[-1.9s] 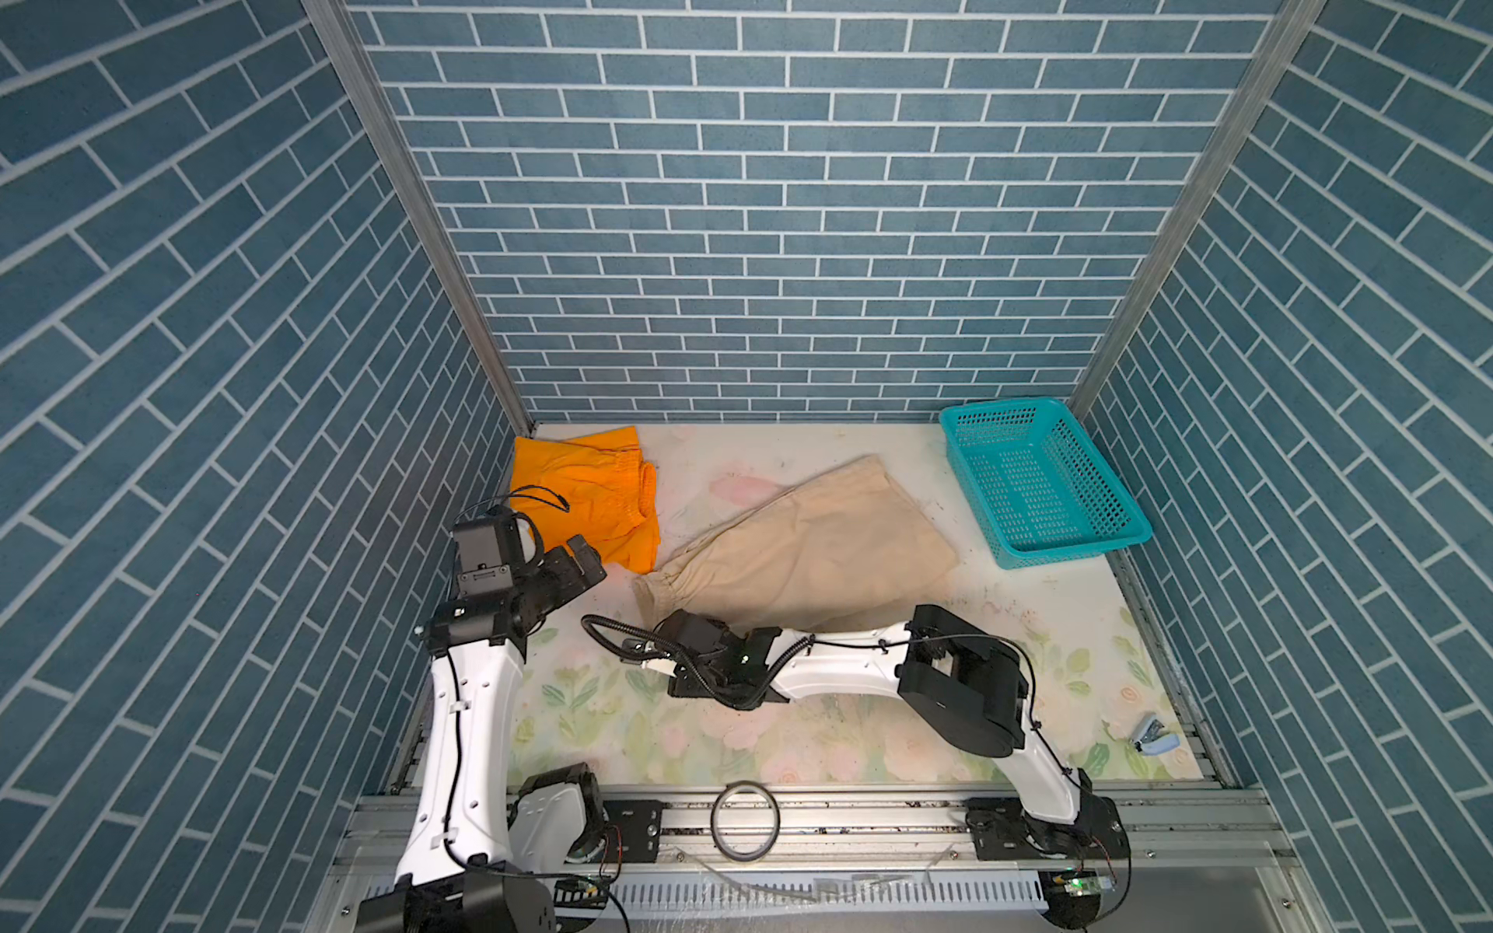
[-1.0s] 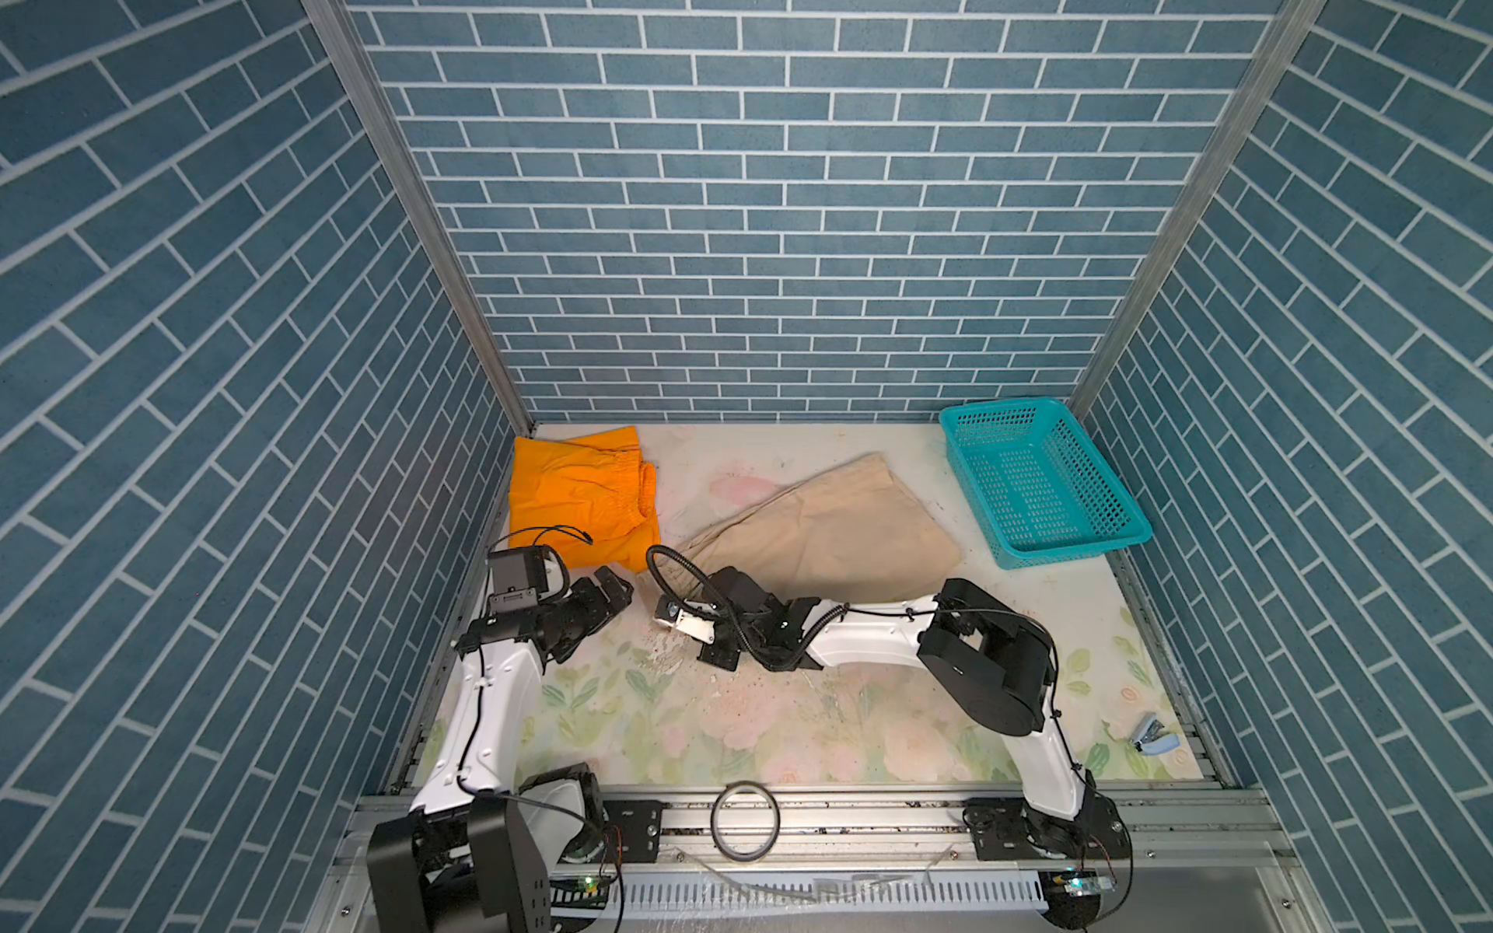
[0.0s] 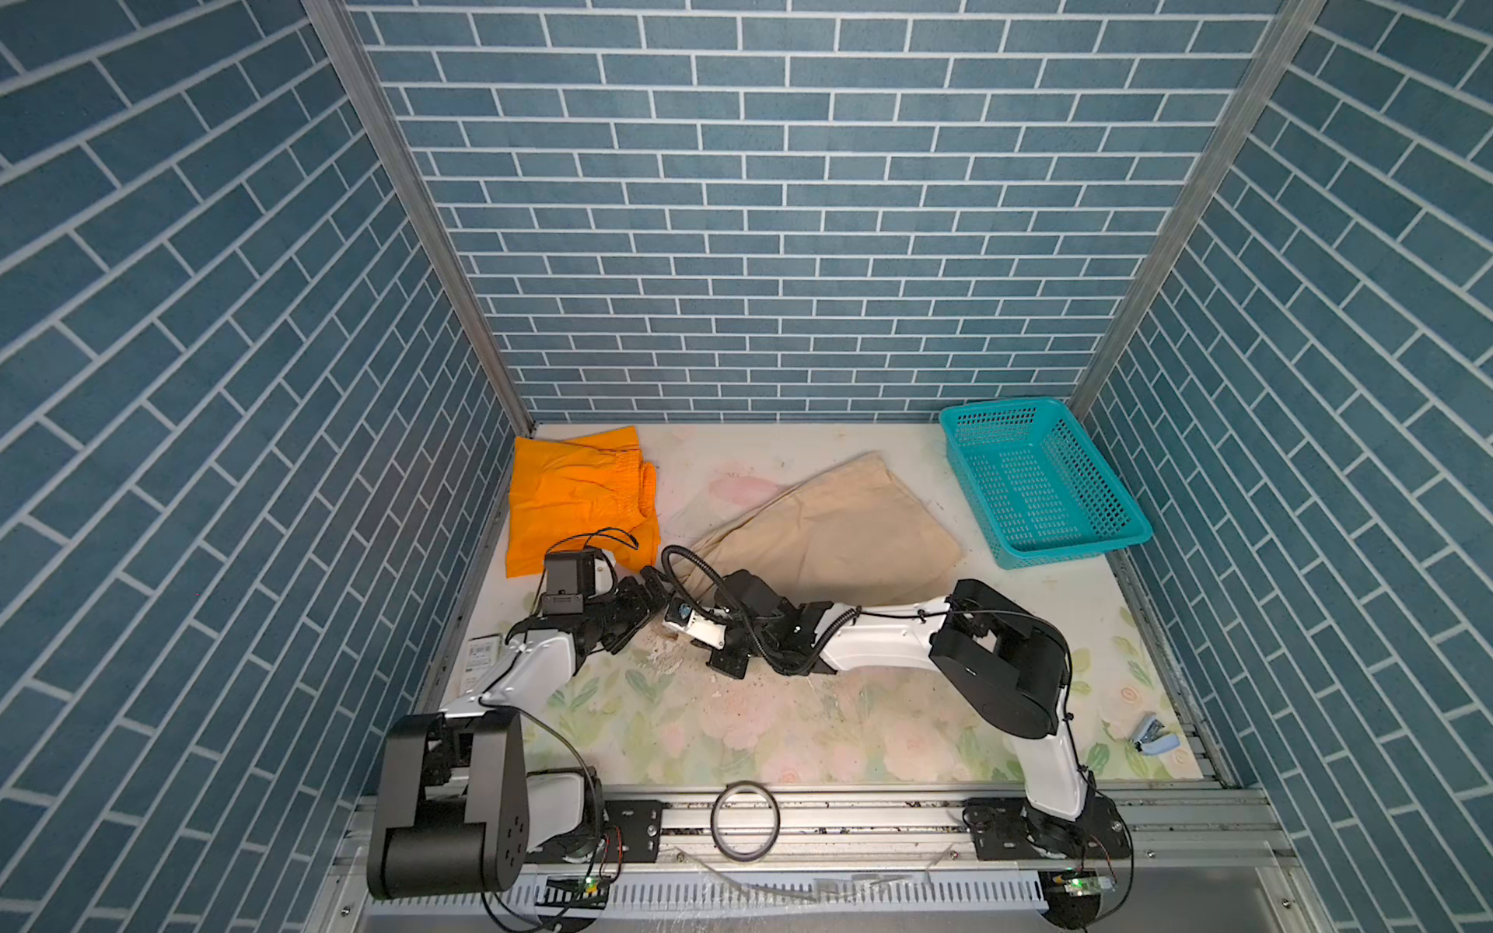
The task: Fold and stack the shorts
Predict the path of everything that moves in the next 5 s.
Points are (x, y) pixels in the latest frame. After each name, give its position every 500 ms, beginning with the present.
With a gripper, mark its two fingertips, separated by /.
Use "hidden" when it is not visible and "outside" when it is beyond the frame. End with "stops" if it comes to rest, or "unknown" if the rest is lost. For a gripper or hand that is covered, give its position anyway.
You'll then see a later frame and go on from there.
beige shorts: (817, 550) (819, 549) (821, 548) (820, 549) (819, 550) (815, 551) (801, 555) (786, 559) (785, 562) (795, 563) (799, 563)
robot's left gripper: (645, 621)/(680, 587) (620, 616)/(661, 581) (642, 629)/(672, 589) (641, 623)/(667, 581) (667, 624)/(692, 587) (676, 580)/(679, 577) (662, 545)/(666, 543) (658, 533)/(663, 532) (663, 522)/(667, 521) (705, 518)/(710, 518) (726, 503)/(731, 503)
robot's right gripper: (694, 639)/(695, 638) (691, 611)/(692, 610) (691, 613)/(692, 612) (689, 618)/(690, 617) (685, 625)/(685, 624) (716, 632)/(727, 606) (785, 589)/(785, 588) (759, 627)/(759, 627) (742, 535)/(742, 534) (727, 535)/(727, 534) (804, 533)/(807, 532)

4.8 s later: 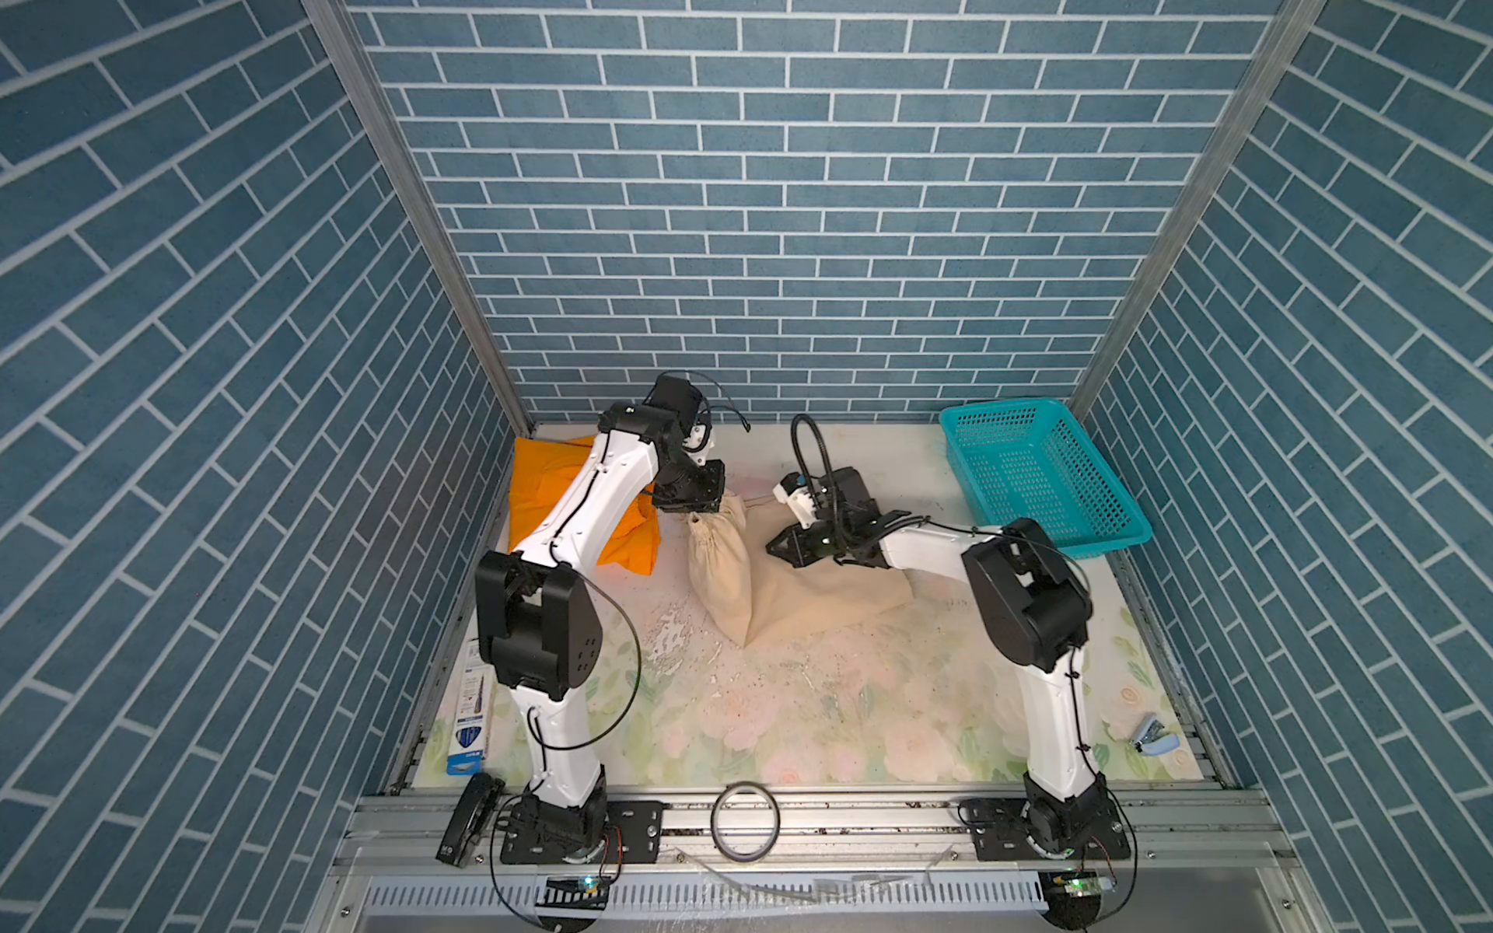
beige shorts: (800, 564) (797, 561) (794, 558) (799, 557) (809, 559) (821, 562) stops
robot's left gripper: (713, 508)/(718, 508) (761, 491)/(766, 491) (782, 503)/(786, 503) (801, 498)/(806, 498) (825, 496)/(829, 496) (841, 521)/(852, 521) (827, 488)/(879, 493) (727, 534)/(779, 534) (752, 594)/(802, 600) (748, 624)/(794, 623) (771, 627)/(777, 627)
robot's right gripper: (769, 547)/(772, 546) (826, 589)/(826, 589) (835, 594)/(835, 594) (838, 602)/(838, 602) (835, 601)/(835, 601) (872, 588)/(887, 586) (886, 577)/(909, 575) (838, 525)/(849, 522) (863, 581)/(877, 581) (839, 520)/(852, 518) (833, 496)/(844, 496)

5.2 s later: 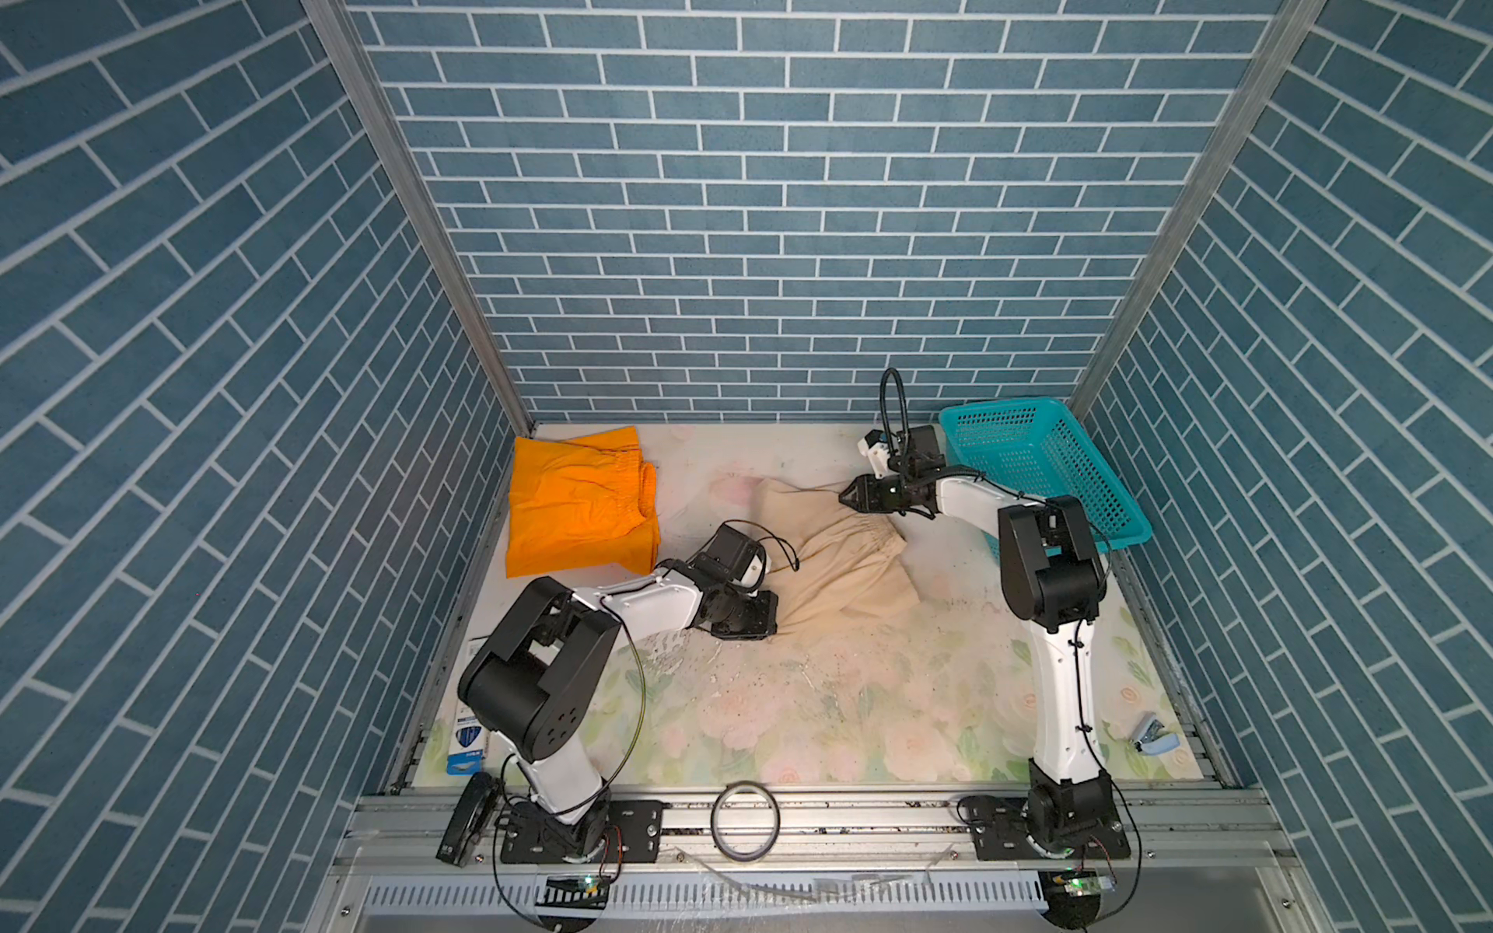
beige shorts: (831, 555) (830, 556) (828, 560) (829, 560) (830, 560) (830, 560) (831, 560) (831, 560) (831, 560) (818, 571) (779, 573)
orange shorts: (583, 499) (583, 499) (583, 499) (589, 505) (596, 514) (604, 522) (617, 546) stops
robot's left gripper: (774, 630)/(776, 630) (746, 590)/(798, 590) (620, 516)/(677, 504) (562, 498)/(618, 487) (575, 520)/(626, 510) (602, 554)/(651, 538) (621, 566)/(673, 552) (714, 546)/(763, 541) (751, 560)/(795, 555) (774, 565)/(788, 563) (762, 550)/(764, 550)
robot's right gripper: (838, 500)/(850, 500) (858, 499)/(877, 498) (882, 588)/(906, 586) (886, 565)/(910, 562) (884, 573)/(909, 570) (897, 563)/(925, 565) (886, 551)/(914, 554) (888, 553)/(916, 558) (882, 551)/(908, 557) (861, 572)/(870, 575) (823, 581)/(825, 583)

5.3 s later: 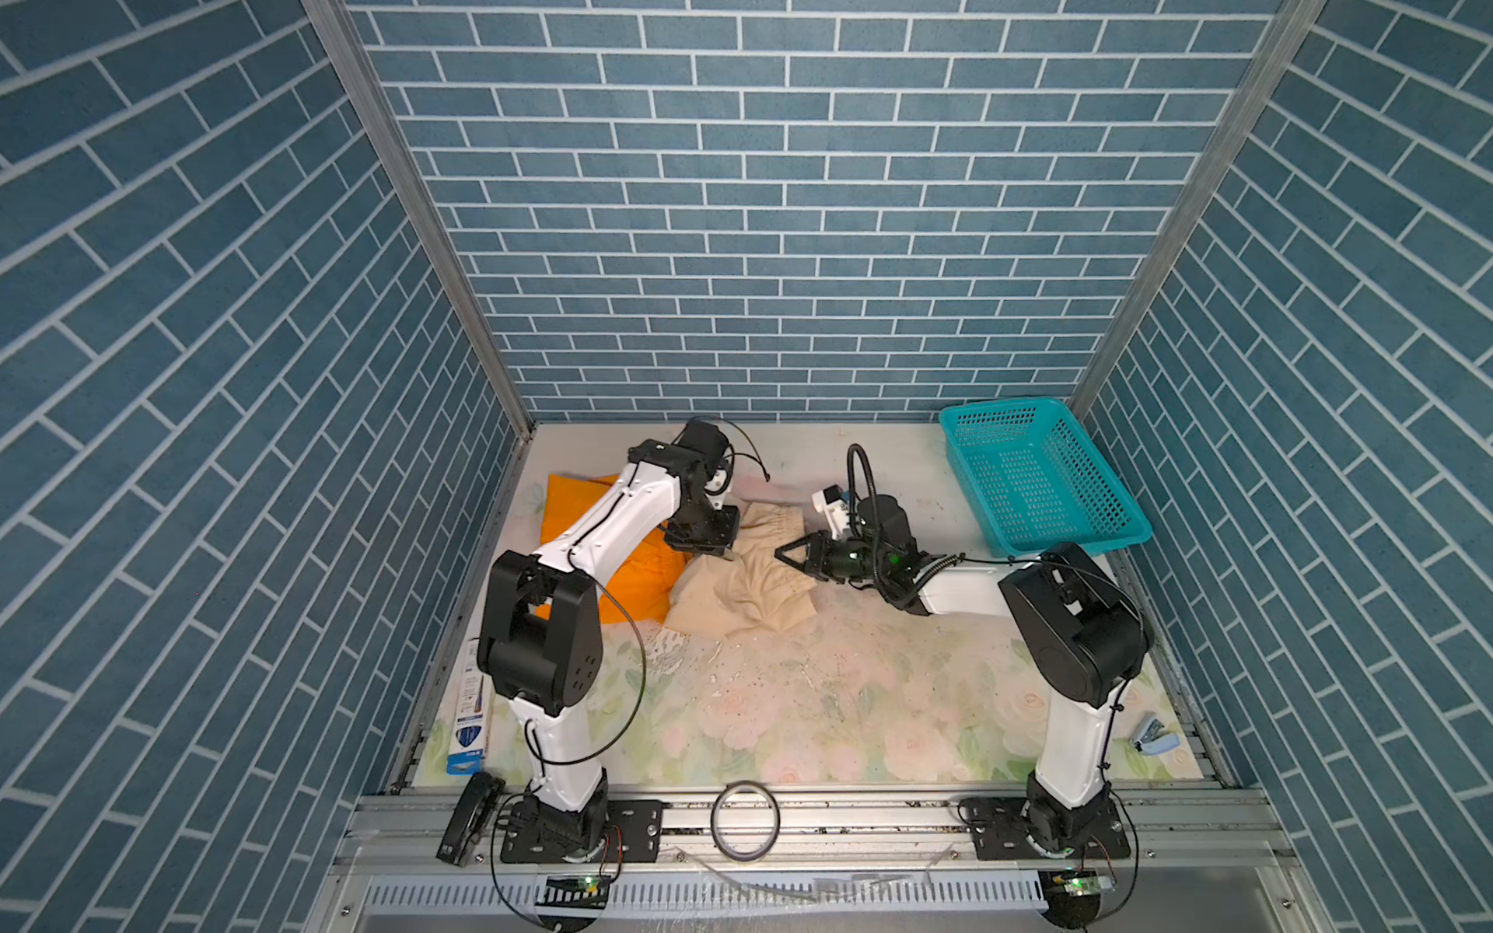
beige shorts: (746, 571) (660, 529) (632, 557) (622, 548) (611, 550) stops
robot's left gripper: (719, 552)/(721, 552) (633, 498)/(635, 498) (583, 547)/(585, 547) (581, 531)/(583, 531) (561, 531)/(562, 531) (508, 536)/(567, 519) (594, 503)/(629, 494) (615, 475)/(623, 473) (604, 494)/(613, 491) (580, 465)/(623, 452) (635, 572)/(636, 572)
robot's right gripper: (775, 553)/(778, 555) (705, 530)/(708, 531) (677, 564)/(680, 565) (674, 564)/(677, 564) (647, 560)/(653, 559) (667, 574)/(689, 569) (736, 529)/(757, 524) (752, 561)/(771, 556) (752, 558)/(772, 553) (757, 549)/(777, 542) (785, 553)/(806, 547)

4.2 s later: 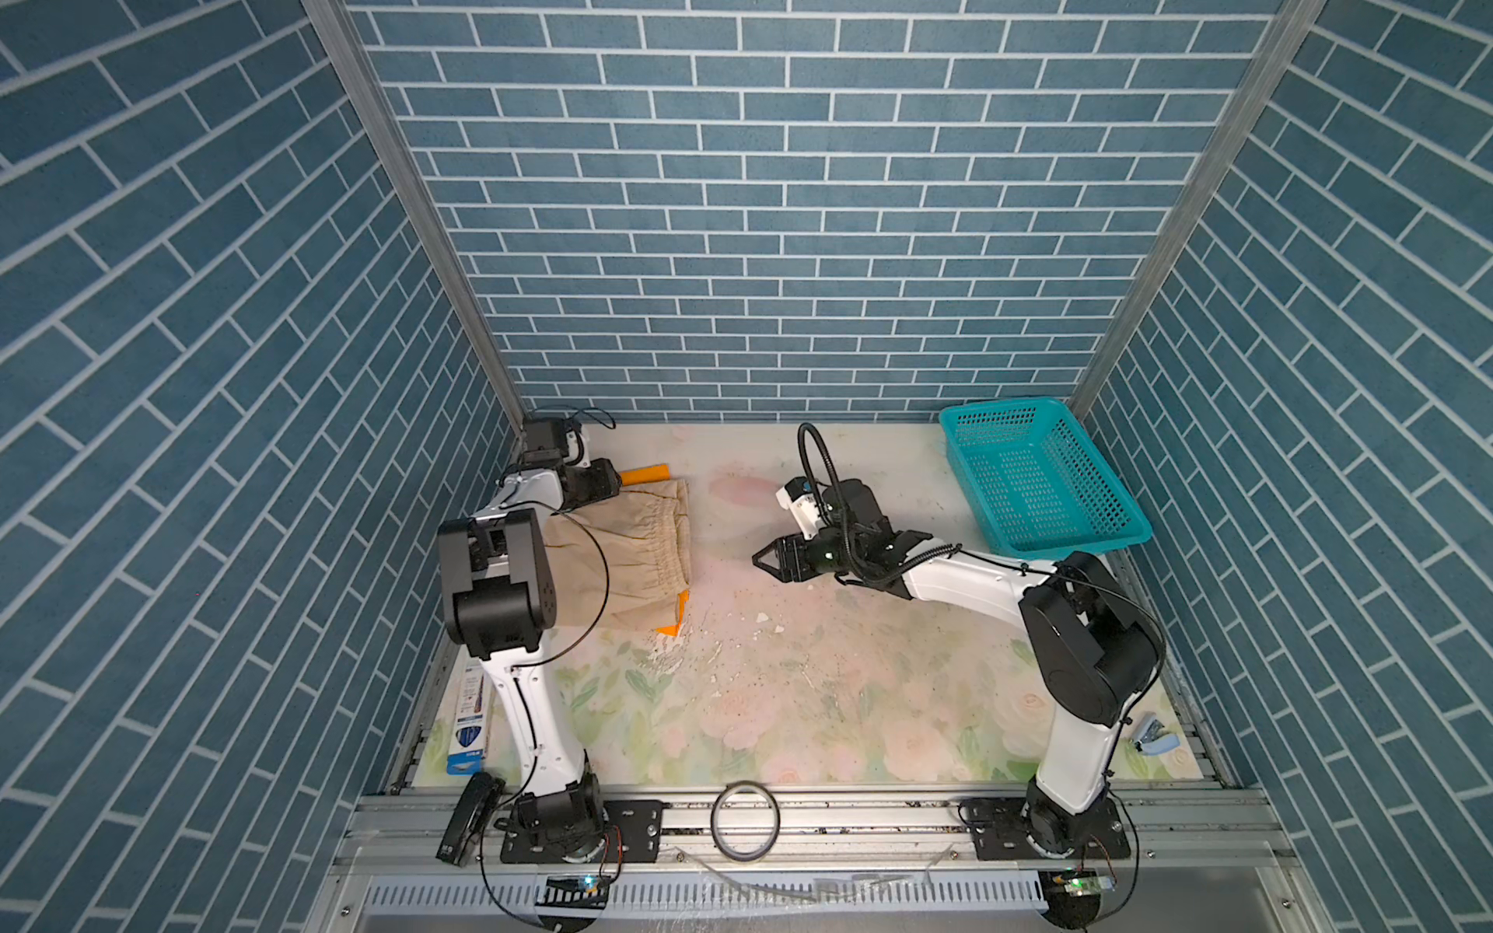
beige shorts: (606, 555) (609, 551) (611, 547) (613, 543) (613, 530) (612, 501) (612, 485) stops
orange shorts: (604, 548) (605, 548) (606, 548) (606, 548) (607, 537) (610, 510) (611, 491) stops
robot's left gripper: (596, 487)/(619, 479) (607, 492)/(636, 483) (638, 606)/(639, 606) (641, 632)/(642, 631) (620, 610)/(620, 609) (610, 566)/(611, 566) (614, 528)/(615, 527) (564, 544)/(614, 525) (562, 581)/(618, 563) (545, 575)/(604, 558) (556, 565)/(613, 554)
robot's right gripper: (754, 559)/(774, 553) (767, 551)/(788, 544) (798, 558)/(820, 553) (805, 563)/(827, 558) (804, 561)/(826, 557) (803, 562)/(825, 558) (821, 554)/(844, 551) (898, 531)/(929, 531) (1000, 586)/(1047, 600) (997, 561)/(1042, 570) (988, 569)/(1032, 573)

